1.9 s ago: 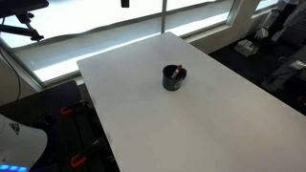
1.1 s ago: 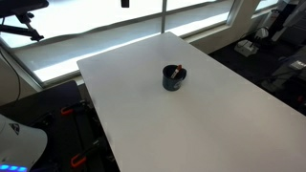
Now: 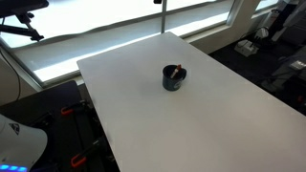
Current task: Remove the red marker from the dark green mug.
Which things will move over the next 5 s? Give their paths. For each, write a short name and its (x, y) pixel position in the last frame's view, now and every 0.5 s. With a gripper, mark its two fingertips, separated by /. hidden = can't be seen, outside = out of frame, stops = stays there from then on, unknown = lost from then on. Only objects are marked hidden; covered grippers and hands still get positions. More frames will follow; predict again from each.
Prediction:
gripper: (157, 3)/outside (163, 3)/outside (171, 20)/(159, 6) (168, 35)/(158, 20) (180, 36)/(166, 23) (187, 39)/(168, 29) (187, 41)/(168, 30) (199, 45)/(178, 37) (197, 54)/(179, 48) (196, 56)/(179, 50) (194, 57)/(179, 53)

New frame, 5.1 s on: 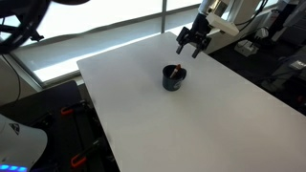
red marker: (173, 74) (173, 74) (173, 74) (173, 74) (173, 74) (171, 75) (171, 75) (175, 70) (182, 63) (193, 58) (207, 68)
gripper: (193, 57)/(179, 54) (188, 62)/(175, 58) (186, 64)/(174, 61) (183, 67)/(172, 65) (182, 69)/(172, 67) (178, 70)/(175, 69) (178, 70)/(176, 70) (182, 65)/(180, 64) (190, 53)/(188, 52) (202, 47)/(199, 46) (216, 58)/(213, 57)

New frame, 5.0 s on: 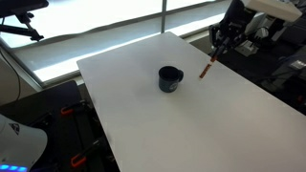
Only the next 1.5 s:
red marker: (207, 68) (196, 84) (181, 90) (178, 90)
gripper: (216, 58)/(213, 57) (205, 75)/(202, 75) (190, 82)/(187, 82) (188, 85)/(181, 83)

